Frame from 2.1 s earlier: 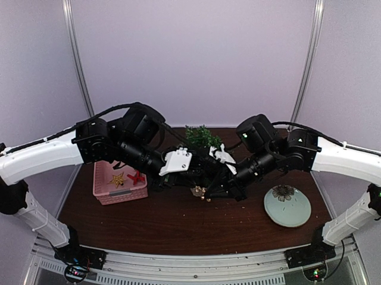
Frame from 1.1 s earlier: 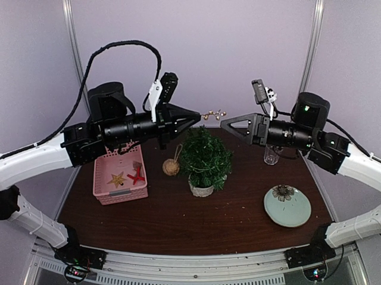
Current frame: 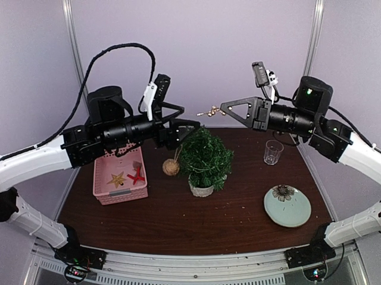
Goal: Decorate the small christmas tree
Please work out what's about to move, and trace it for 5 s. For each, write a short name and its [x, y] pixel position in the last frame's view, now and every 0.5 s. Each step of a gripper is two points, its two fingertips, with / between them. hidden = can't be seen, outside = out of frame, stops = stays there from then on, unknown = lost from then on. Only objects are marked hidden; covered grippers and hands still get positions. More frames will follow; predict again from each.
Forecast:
gold berry sprig: [212, 112] [201, 150] [198, 157] hidden hidden hidden hidden [193, 163] stops
robot's left gripper: [183, 110]/[199, 124] [144, 114]/[164, 117] [141, 115]/[162, 118] [141, 115]/[162, 118] [139, 115]/[161, 119] [139, 115]/[160, 119] [139, 119]/[160, 124] [137, 158]/[156, 170] [161, 192]/[173, 205] [178, 202]/[182, 206] [192, 203]/[193, 205]
robot's right gripper: [222, 107]/[222, 107] [205, 143]/[205, 143] [200, 151]/[200, 151] [195, 158]/[195, 158] [195, 162]/[196, 161] [191, 164]/[197, 155] [187, 149]/[194, 140] [224, 115]/[234, 112] [237, 152]/[244, 155] [228, 162]/[233, 165] [221, 165]/[225, 168]

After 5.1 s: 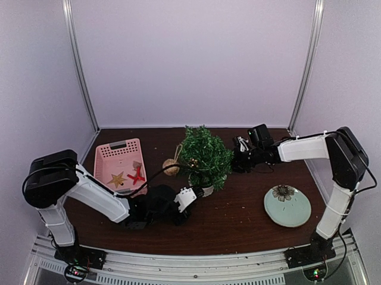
gold berry sprig: [193, 163] [193, 163] [193, 162] [193, 161] [189, 158] [188, 157] [188, 158] [186, 156] [182, 153] [178, 146] [176, 147]
small potted christmas tree: [205, 161] [205, 161] [205, 161] [205, 160] [204, 159] [204, 159] [204, 159] [203, 158] [199, 157] [195, 155] [192, 156]
twine ball ornament: [171, 167] [171, 167] [171, 167] [171, 166] [170, 159] [169, 158] [170, 159] [170, 156] [170, 151] [173, 142] [171, 142]
robot's left gripper: [194, 202]/[195, 204] [196, 202]/[196, 202] [195, 197]/[195, 197] [193, 191]/[194, 191] [190, 187]/[190, 188] [187, 190]/[187, 190] [191, 191]/[191, 191] [192, 189]/[193, 189] [189, 186]/[189, 186] [183, 181]/[183, 181] [179, 180]/[180, 181]
robot's right gripper: [220, 164]/[224, 167] [216, 170]/[220, 173] [214, 172]/[218, 174] [211, 174]/[215, 177] [209, 180]/[213, 183] [214, 175]/[217, 177] [214, 168]/[219, 171] [211, 170]/[215, 173] [211, 172]/[215, 175] [208, 176]/[212, 178] [205, 178]/[209, 181]

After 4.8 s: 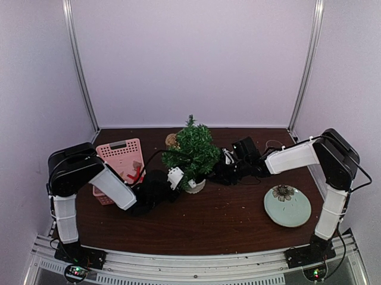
robot's left gripper: [181, 179]/[181, 179] [175, 181]/[178, 186] [165, 184]/[171, 189] [167, 183]/[168, 183] [173, 182]/[176, 181] [177, 183]/[180, 181] [179, 180]/[181, 179] [183, 175]/[186, 174] [181, 174]/[185, 172] [166, 167]/[173, 164] [136, 153]/[146, 148]
robot's right gripper: [205, 178]/[209, 181] [206, 180]/[210, 182] [211, 174]/[216, 176] [208, 165]/[213, 168] [206, 166]/[210, 169] [203, 166]/[207, 169] [206, 174]/[208, 176] [207, 178]/[210, 180] [209, 179]/[214, 183] [218, 176]/[223, 179] [229, 170]/[236, 173]

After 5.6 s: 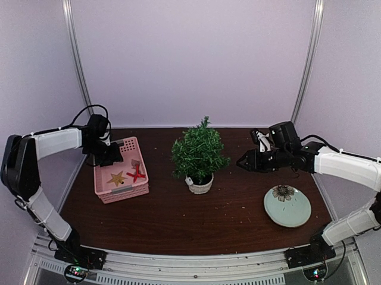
gold star topper: [117, 179] [117, 179] [117, 179] [117, 179] [118, 177] [118, 176] [118, 176] [116, 177] [113, 175] [111, 173] [111, 168]
robot's left gripper: [114, 163]/[123, 160] [112, 171]/[120, 169] [116, 181]/[122, 180] [118, 184]/[122, 182] [118, 180]/[124, 178] [120, 175]/[126, 172] [121, 178]/[125, 176] [118, 183]/[122, 182] [114, 181]/[120, 179] [116, 177]/[119, 176] [113, 176]/[115, 175]
robot's right gripper: [237, 164]/[245, 165] [237, 157]/[245, 158] [235, 158]/[243, 158] [235, 158]/[243, 159] [234, 159]/[242, 160] [233, 160]/[241, 161] [232, 159]/[240, 160] [232, 159]/[240, 160] [233, 158]/[241, 159] [233, 157]/[241, 159] [231, 145]/[240, 146]

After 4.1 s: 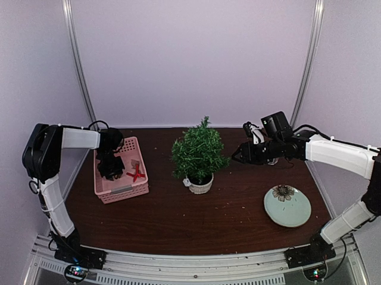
gold star topper: [112, 175] [110, 173] [115, 160] [129, 127] [153, 103] [180, 96] [188, 94] [196, 95] [197, 103] [194, 114] [193, 116]
robot's left gripper: [114, 180]/[119, 178] [116, 176]/[118, 175] [110, 168]/[111, 168] [122, 137]/[124, 137] [153, 112]/[155, 112] [178, 108]/[180, 109] [185, 107]/[188, 108] [183, 106]/[200, 114] [148, 110]/[170, 113] [148, 116]/[169, 117] [148, 117]/[170, 119]
robot's right gripper: [233, 158]/[241, 159] [233, 157]/[241, 159] [232, 138]/[241, 139] [230, 103]/[238, 107] [196, 96]/[205, 101] [188, 103]/[197, 106] [191, 100]/[194, 101] [195, 98]/[196, 98] [205, 107]/[205, 107] [198, 119]/[198, 119] [197, 121]/[197, 121]

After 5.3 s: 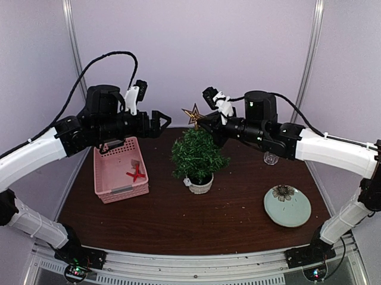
robot's left gripper: [149, 118]/[170, 120] [150, 119]/[172, 121] [150, 118]/[172, 121] [149, 118]/[171, 121] [149, 118]/[171, 121] [149, 118]/[171, 122] [149, 121]/[171, 124] [121, 129]/[142, 127] [116, 158]/[125, 155] [129, 160]/[136, 158] [132, 161]/[133, 161]
robot's right gripper: [199, 121]/[199, 121] [202, 118]/[202, 118] [202, 118]/[202, 118] [203, 119]/[203, 119] [201, 120]/[201, 120] [201, 125]/[201, 125] [199, 133]/[203, 129] [198, 131]/[212, 119] [210, 139]/[227, 125] [219, 144]/[237, 131] [223, 144]/[241, 131]

